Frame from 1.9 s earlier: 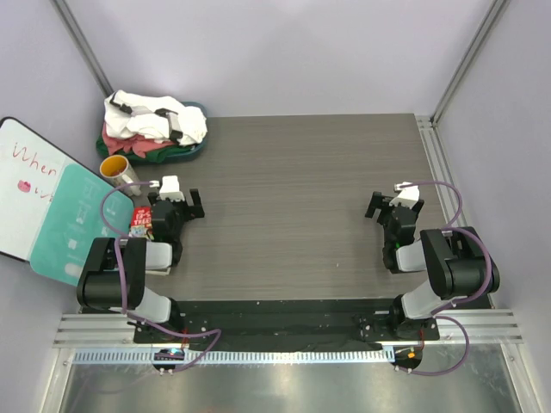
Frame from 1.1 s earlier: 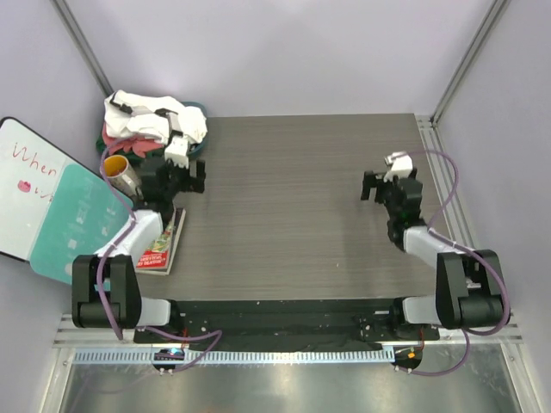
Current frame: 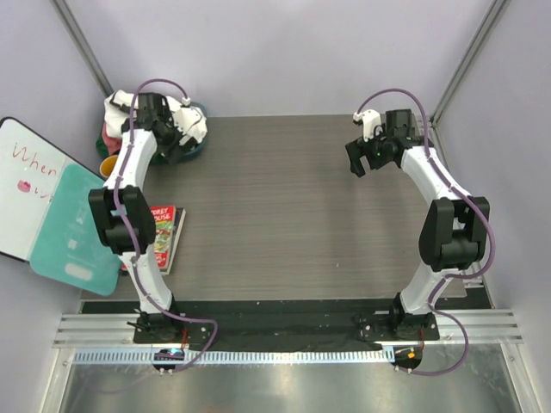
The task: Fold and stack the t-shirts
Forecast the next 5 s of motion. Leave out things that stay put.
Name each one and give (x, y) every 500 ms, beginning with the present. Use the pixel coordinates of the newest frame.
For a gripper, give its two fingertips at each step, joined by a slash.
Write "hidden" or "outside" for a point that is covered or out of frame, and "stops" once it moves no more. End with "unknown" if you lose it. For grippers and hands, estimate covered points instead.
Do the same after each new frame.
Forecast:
white t-shirt with robot arm print: (155, 119) (156, 118) (157, 118) (157, 118) (157, 117) (157, 117) (202, 113) (270, 170) (290, 167) (291, 168) (306, 160)
robot's left gripper: (161, 137)/(180, 157) (168, 135)/(183, 156) (178, 120)/(178, 120) (166, 113)/(184, 137) (167, 117)/(182, 137) (174, 124)/(174, 124) (204, 84)/(204, 84) (280, 153)/(280, 153) (291, 137)/(291, 137) (293, 139)/(293, 140) (270, 145)/(281, 168)
robot's right gripper: (353, 170)/(375, 157) (352, 167)/(374, 154) (351, 169)/(373, 156) (348, 172)/(370, 159) (350, 173)/(371, 159) (350, 173)/(372, 159) (350, 169)/(372, 156) (345, 151)/(370, 136) (316, 155)/(336, 139) (309, 151)/(310, 151) (334, 127)/(334, 126)

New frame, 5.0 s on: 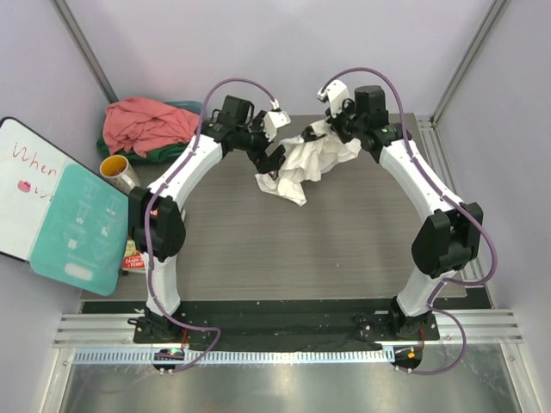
white t-shirt with robot arm print: (307, 160) (324, 157) (325, 157) (326, 157) (296, 132) (291, 128) (281, 165) (273, 178) stops
robot's left gripper: (270, 145)/(281, 168) (270, 169)/(280, 189) (281, 151)/(293, 171) (294, 170)/(294, 170) (252, 112)/(252, 112) (232, 108)/(232, 108) (227, 149)/(227, 149) (224, 163)/(224, 166) (214, 137)/(222, 166) (216, 186)/(217, 215) (218, 198)/(217, 226)
robot's right gripper: (334, 127)/(334, 126) (348, 120)/(348, 120) (349, 125)/(349, 124) (352, 124)/(352, 124) (369, 117)/(370, 117) (362, 101)/(363, 100) (365, 129)/(365, 128) (370, 154)/(374, 141) (373, 157)/(378, 143) (348, 205)/(347, 193) (338, 196)/(337, 186)

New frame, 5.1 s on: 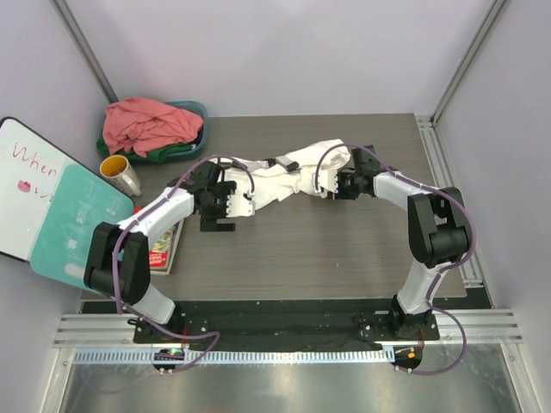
white t-shirt with robot arm print: (272, 179) (272, 179) (272, 179) (272, 179) (272, 179) (272, 179) (274, 164) (275, 154) (280, 155) (282, 104) (300, 50)
robot's left gripper: (218, 199)/(217, 227) (218, 206)/(217, 231) (218, 211)/(217, 233) (218, 212)/(217, 234) (216, 206)/(215, 226) (211, 215)/(211, 215) (200, 145)/(200, 145) (189, 116)/(189, 116) (187, 138)/(187, 138) (162, 39)/(162, 39) outside
robot's right gripper: (337, 194)/(337, 185) (338, 185)/(338, 185) (340, 189)/(339, 183) (340, 190)/(340, 189) (341, 181)/(341, 181) (343, 177)/(343, 177) (363, 133)/(363, 133) (384, 98)/(384, 98) (388, 128)/(388, 128) (432, 38)/(432, 38) outside

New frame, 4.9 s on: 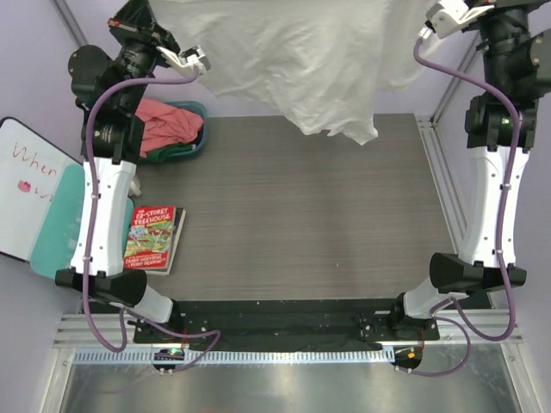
white t-shirt with robot arm print: (298, 43) (310, 87) (318, 97) (487, 108) (428, 119) (367, 89) (327, 168) (318, 216) stops
robot's left gripper: outside outside (185, 11)/(185, 11) outside (194, 101)/(194, 101) (201, 123)/(201, 123) (202, 112)/(219, 140) (253, 163)/(252, 192) (263, 200)/(255, 222) (269, 229)/(266, 246) (274, 222)/(273, 239)
robot's right gripper: outside outside outside (547, 8)/(547, 8) (420, 20)/(420, 20) outside (387, 53)/(387, 53) (371, 113)/(371, 113) stops

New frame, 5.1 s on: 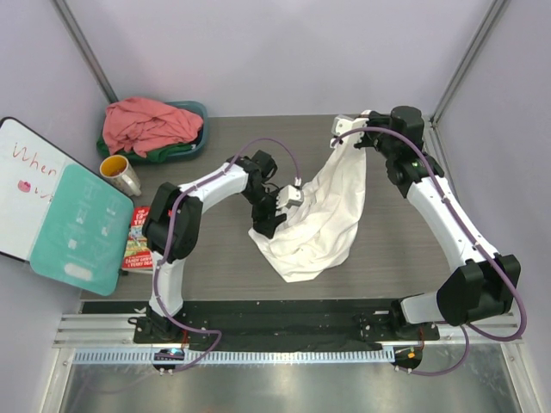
white t-shirt with robot arm print: (320, 214) (321, 213) (321, 213) (309, 191) (283, 105) (305, 92) (302, 131) (310, 60) (312, 90) (311, 184) (312, 212)
robot's left gripper: (274, 222)/(274, 239) (276, 228)/(274, 241) (276, 241)/(276, 241) (244, 141)/(244, 141) (188, 35)/(188, 35) (159, 43)/(159, 43) (164, 34)/(164, 34) (184, 13)/(184, 13) (184, 70)/(184, 70) (206, 218)/(206, 218) (203, 238)/(203, 239)
robot's right gripper: (372, 113)/(372, 113) (378, 111)/(378, 111) (379, 111)/(379, 111) (394, 99)/(394, 99) (420, 43)/(420, 43) (482, 7)/(482, 7) (476, 3)/(476, 3) outside (474, 74)/(474, 74) (411, 210)/(411, 210) (408, 230)/(408, 230)

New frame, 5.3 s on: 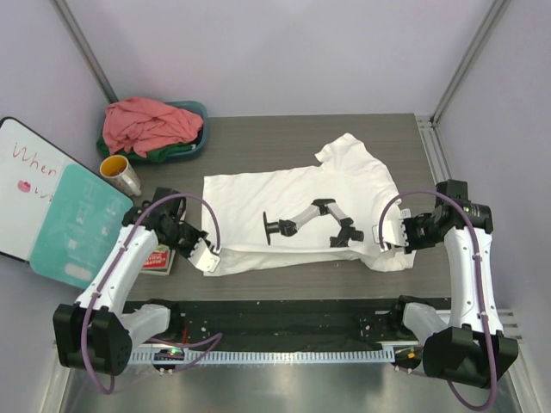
robot's left gripper: (202, 243)/(201, 244) (201, 239)/(201, 239) (202, 236)/(201, 236) (203, 230)/(201, 233) (206, 219)/(198, 237) (216, 228)/(207, 245) (217, 230)/(208, 247) (216, 228)/(208, 244) (213, 233)/(205, 248) (210, 234)/(202, 250) (210, 230)/(202, 245)
robot's right gripper: (404, 236)/(404, 236) (401, 210)/(401, 210) (386, 193)/(386, 193) (382, 182)/(382, 182) (375, 178)/(375, 178) (366, 174)/(366, 174) (363, 169)/(363, 169) (361, 161)/(361, 161) (359, 161)/(357, 152) (424, 164)/(430, 156) (398, 216)/(400, 211)

